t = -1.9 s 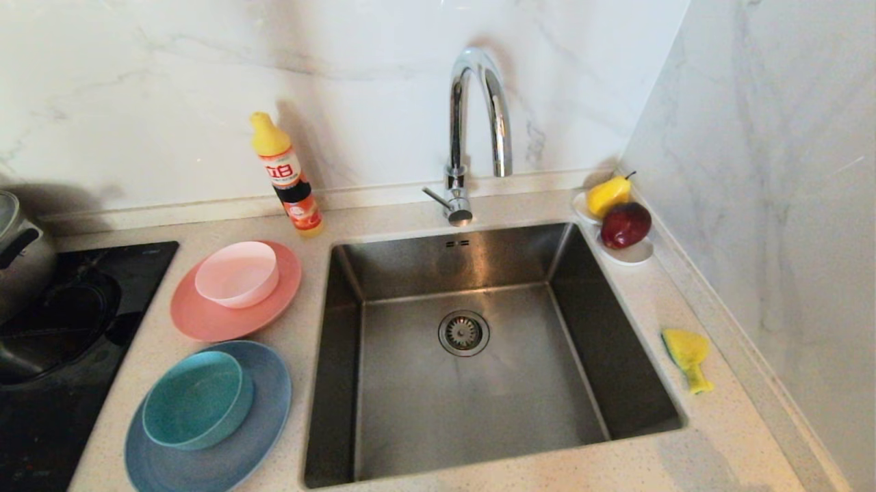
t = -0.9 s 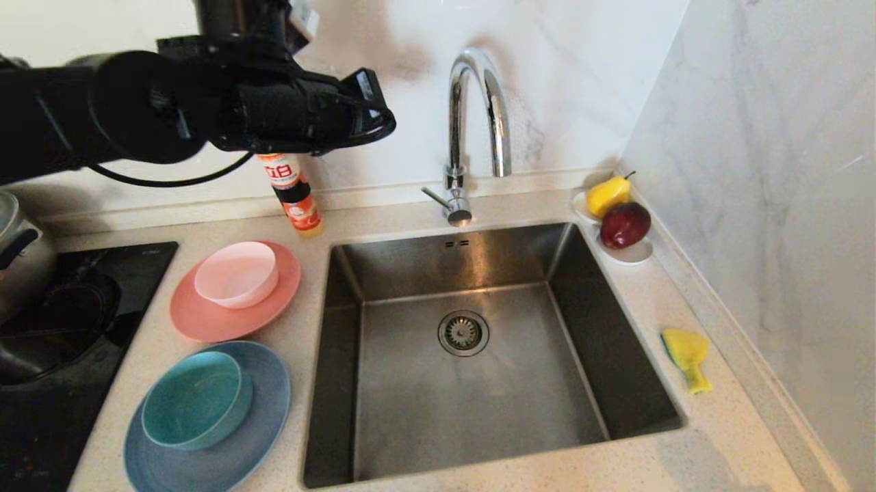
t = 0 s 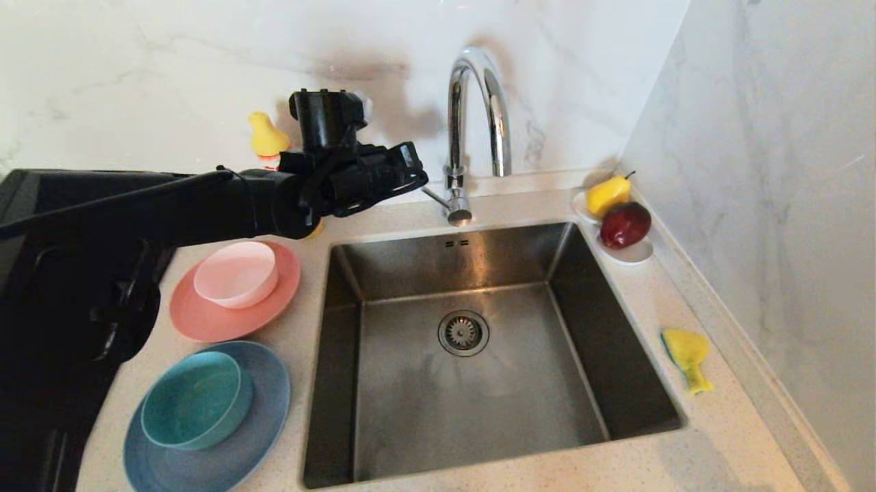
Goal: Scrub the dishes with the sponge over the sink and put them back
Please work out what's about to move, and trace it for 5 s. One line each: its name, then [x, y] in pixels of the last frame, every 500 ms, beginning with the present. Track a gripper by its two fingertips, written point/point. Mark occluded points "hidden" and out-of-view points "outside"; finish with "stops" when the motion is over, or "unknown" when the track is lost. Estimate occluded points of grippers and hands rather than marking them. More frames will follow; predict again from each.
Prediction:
robot's left gripper: [414, 163]/[415, 163] [419, 173]/[419, 172] [421, 180]/[422, 180] [423, 184]/[424, 184] [427, 190]/[428, 190] [420, 188]/[420, 188] [366, 127]/[366, 127] [177, 80]/[178, 80] outside outside outside

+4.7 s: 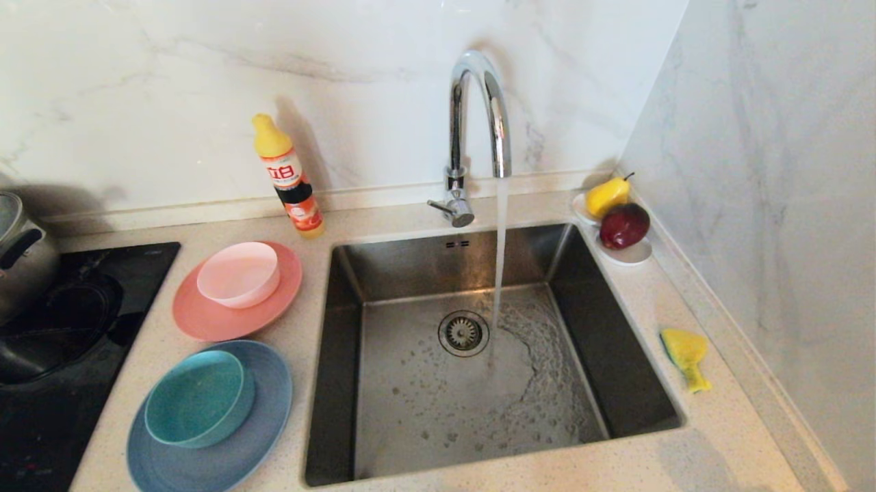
robot's right gripper: outside outside outside outside outside outside [830, 406]/[832, 405] [746, 430]/[759, 427] [705, 434]/[753, 424] [678, 411]/[739, 406] [669, 394]/[734, 395]

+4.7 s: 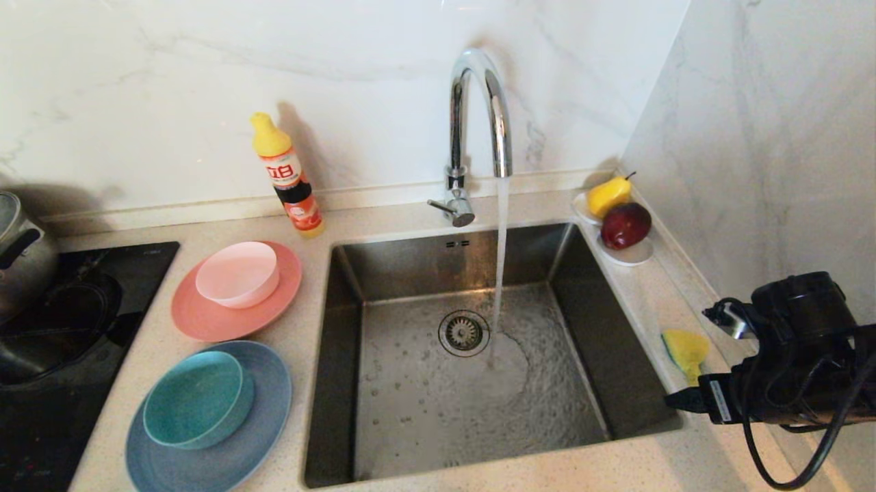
yellow and green sponge: [687, 357] [687, 357] [687, 357] [688, 355] [694, 363] [690, 384] [683, 408] [677, 432] [674, 426] [672, 418] [668, 416]
robot's left gripper: outside outside outside outside outside outside outside outside outside outside [101, 335]/[131, 321]
robot's right gripper: [670, 401]/[734, 399] [669, 391]/[735, 392] [669, 381]/[731, 383] [696, 382]/[704, 382] [704, 384]/[706, 384] [708, 393]/[709, 393] [705, 444]/[707, 443] [688, 458]/[690, 457] [690, 458]/[691, 457] [685, 443]/[686, 442] [678, 439]/[679, 439]

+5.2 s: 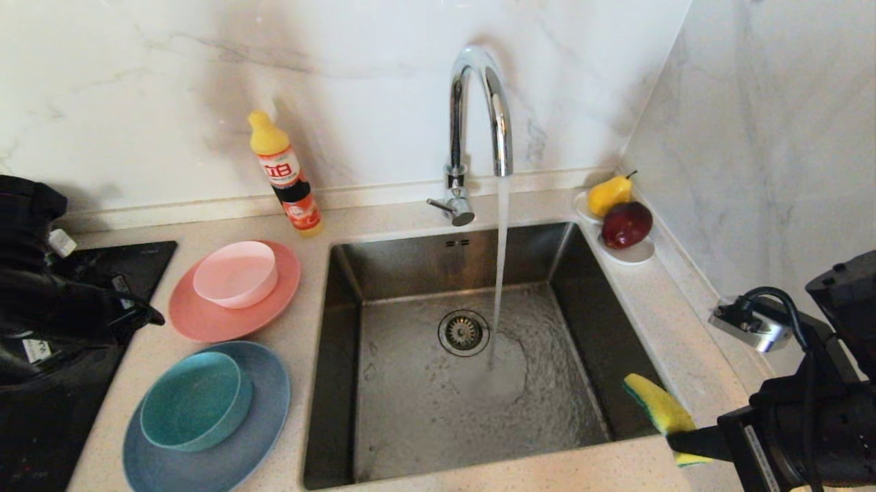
yellow and green sponge: [665, 418] [665, 418] [668, 418] [660, 406] [654, 398] [653, 397] [652, 399] [649, 397] [647, 395] [649, 392] [659, 388]
light pink bowl: [237, 275] [237, 275] [237, 275] [237, 275] [231, 276] [215, 281] [203, 284] [196, 283] [178, 279] [191, 278] [268, 283]
pink plate: [235, 291] [235, 291] [235, 291] [235, 291] [229, 293] [212, 297] [201, 301] stops
robot's left gripper: [112, 343]/[157, 320] [141, 349]/[198, 313] [145, 330]/[205, 289] [165, 320]/[222, 279] [175, 321]/[230, 281] [155, 327]/[217, 291] [144, 332]/[207, 295] [146, 323]/[174, 306] [147, 318]/[148, 317] [106, 274]/[107, 273] [118, 241]/[119, 240]
robot's right gripper: [675, 440]/[676, 439] [675, 441]/[677, 440] [677, 439]/[678, 438] [663, 422]/[665, 422] [663, 420]/[664, 420] stops

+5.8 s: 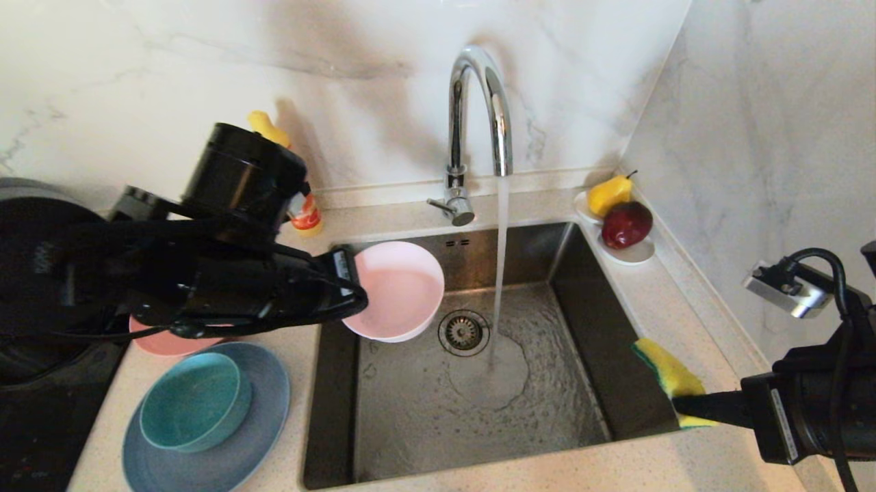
yellow and green sponge: [675, 381] [681, 379] [682, 378] [680, 378] [678, 378] [676, 379] [669, 380] [661, 382] [657, 381] stops
light pink bowl: [391, 291] [457, 296] [488, 292] [482, 289] [452, 287] [422, 286] [397, 239] [372, 188] [338, 137] [330, 151] [356, 272]
robot's left gripper: [347, 297]/[348, 296] [417, 300]/[417, 300] [451, 294]/[452, 294] [462, 295]/[463, 294] [459, 295]/[460, 295] [385, 282]/[386, 282] [348, 234]/[349, 234] [328, 183]/[329, 182] [294, 137]/[294, 137] [288, 149]/[289, 149] [318, 260]/[319, 260]
robot's right gripper: [680, 403]/[681, 403] [687, 401]/[688, 401] [689, 398]/[690, 398] [687, 400]/[689, 400] [686, 402]/[687, 401] [681, 400]/[682, 399] [669, 400]/[670, 400] [666, 403]/[667, 402] [662, 402]/[664, 401] stops

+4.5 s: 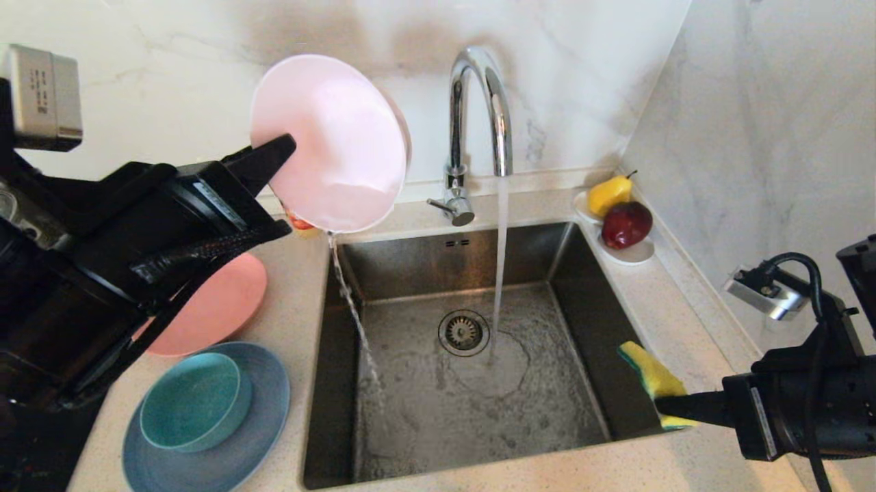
yellow and green sponge: [657, 383] [652, 381] [606, 378] [553, 373] [494, 366] [463, 354] [459, 340] [443, 317] [456, 312] [463, 328] [458, 351]
light pink bowl: [328, 144] [354, 264] [388, 300] [420, 323] [437, 318] [443, 312] [441, 325] [446, 333] [445, 333] [442, 327] [441, 320]
robot's left gripper: [286, 144]/[286, 144] [318, 251]/[319, 251] [342, 327]/[343, 328] [376, 296]/[377, 296] [393, 299]/[394, 299] [394, 290]/[395, 290] [392, 309]/[393, 309] [397, 310]/[398, 311] [395, 310]/[396, 310] [391, 306]/[392, 307] [392, 298]/[393, 298]
robot's right gripper: [663, 403]/[664, 403] [658, 402]/[660, 402] [616, 412]/[617, 412] [559, 386]/[560, 385] [494, 384]/[496, 383] [466, 367]/[467, 367] [459, 338]/[460, 338] [443, 331]/[444, 331] [459, 322]/[461, 322] [482, 340]/[484, 340] [446, 380]/[447, 380]

